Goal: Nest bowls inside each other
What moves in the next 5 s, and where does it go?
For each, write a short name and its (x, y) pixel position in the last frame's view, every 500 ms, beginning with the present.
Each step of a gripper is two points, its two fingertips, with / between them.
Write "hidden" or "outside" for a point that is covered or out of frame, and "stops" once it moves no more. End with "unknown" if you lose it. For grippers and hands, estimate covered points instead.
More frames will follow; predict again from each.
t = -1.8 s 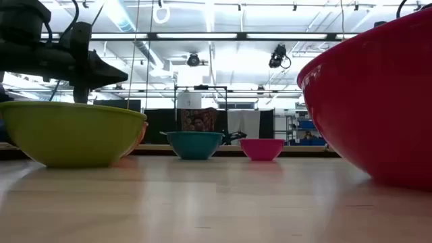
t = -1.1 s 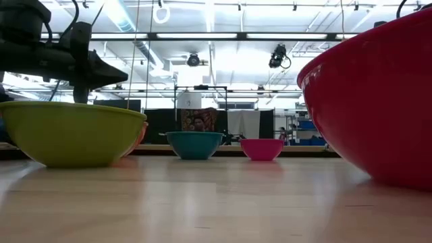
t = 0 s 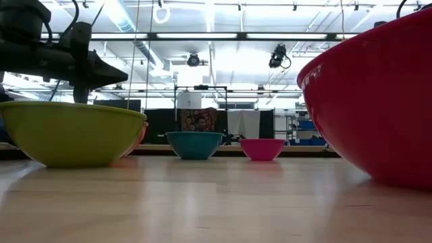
orange bowl: (111, 138) (111, 138) (111, 138) (111, 138) (111, 138) (111, 138) (111, 138) (114, 138) (124, 137) (132, 136) (132, 136)
robot's left gripper: (127, 78)/(127, 78) (127, 79)/(127, 79) (122, 78)/(122, 77) (121, 61)/(121, 61) (125, 44)/(125, 44) (118, 53)/(119, 53) (90, 84)/(101, 80) (97, 120)/(108, 120) (139, 126)/(147, 121) (148, 89)/(155, 80) (131, 61)/(137, 50)
robot's right gripper: (330, 64)/(330, 74) (330, 64)/(330, 74) (330, 64)/(330, 74) (335, 37)/(334, 49) (310, 44)/(310, 55) (237, 31)/(238, 42) (198, 42)/(201, 50) (188, 40)/(192, 48) (194, 55)/(199, 62) (176, 80)/(182, 87) (142, 80)/(151, 88)

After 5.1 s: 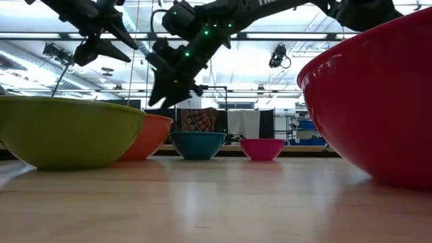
green bowl: (66, 131) (66, 131) (66, 131) (65, 131) (37, 127) stops
orange bowl: (132, 136) (132, 136) (132, 136) (134, 136) (132, 135) (140, 120) (177, 83) (224, 56) (274, 19) (343, 7) hidden
robot's left gripper: (130, 61)/(137, 51) (129, 62)/(136, 51) (130, 61)/(137, 51) (130, 61)/(137, 51) (129, 61)/(135, 50) (125, 59)/(132, 47) (138, 43)/(144, 28) (148, 40)/(155, 24) (173, 27)/(178, 6) (186, 21)/outside (189, 28)/(195, 3)
robot's right gripper: (150, 94)/(161, 99) (168, 106)/(181, 111) (161, 108)/(174, 114) (167, 120)/(173, 122) (167, 120)/(168, 120) (173, 96)/(173, 96) (205, 61)/(206, 61) (247, 43)/(247, 44) (276, 18)/(276, 19) (340, 4)/(339, 6) (381, 48)/(380, 50)

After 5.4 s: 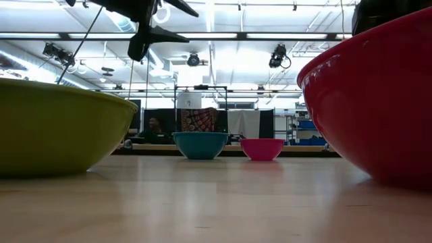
green bowl: (36, 127) (36, 127) (36, 127) (36, 127) (36, 127) (36, 127) (36, 127) (122, 132) (192, 112) (216, 88) (225, 73)
robot's left gripper: (190, 41)/(198, 18) (185, 54)/(195, 35) (180, 74)/(193, 59) (107, 74)/(102, 57) (74, 70)/(63, 52) (83, 104)/(79, 100) (58, 131)/(54, 127) (103, 124)/(103, 124) (160, 107)/(160, 107) (177, 91)/(178, 90) (193, 75)/(195, 73)
robot's right gripper: (393, 76)/(391, 80) (394, 48)/(386, 67) (377, 26)/(373, 49) (341, 19)/(339, 43) (347, 27)/(342, 50) (334, 20)/(331, 44) (325, 17)/(322, 40) (292, 27)/(294, 48) (243, 61)/(254, 72) (239, 64)/(251, 70) (243, 53)/(250, 54)

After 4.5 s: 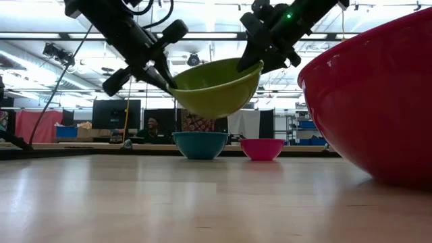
green bowl: (216, 88) (225, 73) (233, 72) (248, 77) (299, 47) (376, 46) hidden hidden hidden hidden hidden
robot's left gripper: (177, 91)/(178, 90) (193, 75)/(195, 73) (193, 75)/(202, 65) (200, 66)/(213, 47) (200, 51)/(211, 31) (198, 48)/(210, 28) (198, 50)/(210, 30) (201, 48)/(212, 28) (201, 49)/(213, 28) (173, 94)/(190, 79) (166, 129)/(184, 119)
robot's right gripper: (239, 64)/(251, 70) (243, 53)/(250, 54) (246, 56)/(249, 57) (250, 66)/(251, 66) (278, 41)/(279, 43) (334, 41)/(332, 44) (369, 84)/(367, 87) (401, 83)/(393, 94) (396, 55)/(389, 69) (356, 36)/(355, 50) (330, 30)/(330, 45)

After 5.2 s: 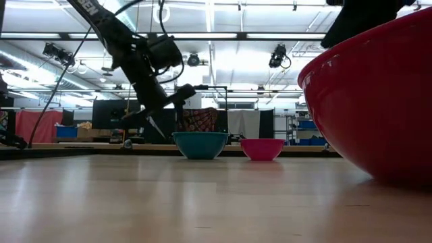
teal bowl: (200, 145) (200, 144) (205, 137) (221, 111) (234, 81) (241, 73) (251, 78) (289, 60) (364, 17) (415, 17) hidden
robot's left gripper: (166, 140)/(184, 130) (172, 141)/(178, 138) (177, 133)/(178, 133) (191, 111)/(192, 110) (206, 75)/(206, 75) (210, 70)/(213, 68) (215, 63)/(227, 51) (229, 45)/(241, 24) (233, 38)/(244, 15) (234, 35)/(244, 12) (234, 33)/(245, 10)
robot's right gripper: (325, 37)/(325, 52) (314, 49)/(315, 65) (305, 45)/(308, 61) (267, 64)/(275, 72) (257, 61)/(265, 67) (260, 58)/(264, 60) (263, 62)/(264, 62) (290, 71)/(290, 71) (343, 29)/(343, 30) (393, 47)/(391, 48) (409, 87)/(402, 90)

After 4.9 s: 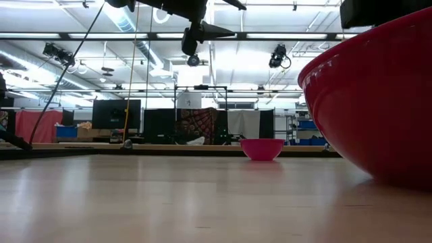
small pink bowl: (262, 149) (262, 149) (262, 149) (262, 149) (262, 149) (264, 149) (272, 144) (290, 80) (377, 36) hidden hidden
robot's left gripper: (234, 33)/(245, 10) (234, 33)/(245, 10) (239, 23)/outside (238, 28)/(248, 3) (237, 36)/(248, 9) (238, 34)/(249, 6) (239, 32)/(250, 4) (237, 36)/(248, 10) (237, 37)/(248, 11) (239, 34)/(249, 8) (243, 27)/outside
robot's right gripper: (398, 84)/(394, 86) outside/(415, 75) (359, 54)/(354, 67) (280, 87)/(293, 95) (275, 129)/(290, 132) (271, 144)/(281, 146) (281, 136)/(281, 136) (287, 80)/(287, 81) (347, 51)/(346, 53) (408, 78)/(403, 81) (429, 57)/(409, 73)

